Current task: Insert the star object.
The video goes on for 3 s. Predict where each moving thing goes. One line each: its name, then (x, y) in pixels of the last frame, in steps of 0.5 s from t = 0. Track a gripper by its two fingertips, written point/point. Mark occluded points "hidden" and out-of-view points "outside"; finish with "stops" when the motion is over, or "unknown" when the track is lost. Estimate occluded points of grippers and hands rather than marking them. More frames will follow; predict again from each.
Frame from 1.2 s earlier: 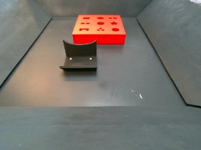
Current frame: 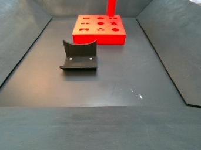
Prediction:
red star peg: (111, 5) (112, 8) (113, 9) (114, 11) (116, 13) (115, 16) (114, 21)
robot gripper: outside (108, 2)/(117, 3) (109, 4)/(118, 6) (110, 7)/(119, 8) (111, 9)/(120, 10) (110, 12)/(119, 13) (110, 18)/(119, 19)

